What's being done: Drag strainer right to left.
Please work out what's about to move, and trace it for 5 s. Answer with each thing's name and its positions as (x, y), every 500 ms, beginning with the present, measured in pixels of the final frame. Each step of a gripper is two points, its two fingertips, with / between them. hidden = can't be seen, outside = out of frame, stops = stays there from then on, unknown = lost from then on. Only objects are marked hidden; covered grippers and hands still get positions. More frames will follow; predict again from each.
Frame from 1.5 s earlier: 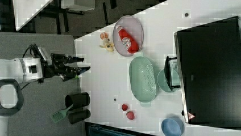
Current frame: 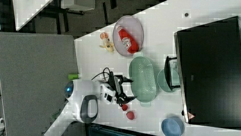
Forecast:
green oval strainer: (143, 79) (141, 79) (140, 79) (138, 79) (132, 80) (127, 81) (120, 81) (113, 79) (108, 80) (103, 81) (100, 82)
black robot gripper: (133, 81)/(137, 97) (134, 79)/(137, 94) (135, 76)/(138, 91) (136, 74)/(138, 88) (130, 75)/(132, 88) (125, 75)/(126, 89) (119, 75)/(120, 88) (113, 74)/(115, 87) (108, 75)/(109, 87) (103, 76)/(104, 88) (99, 76)/(100, 88)

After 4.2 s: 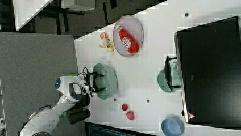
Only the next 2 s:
green oval strainer: (105, 81) (102, 81) (100, 82) stops
black robot gripper: (105, 76)/(106, 88) (101, 76)/(103, 88) (93, 74)/(95, 86) (80, 69)/(83, 83) (70, 64)/(74, 79)

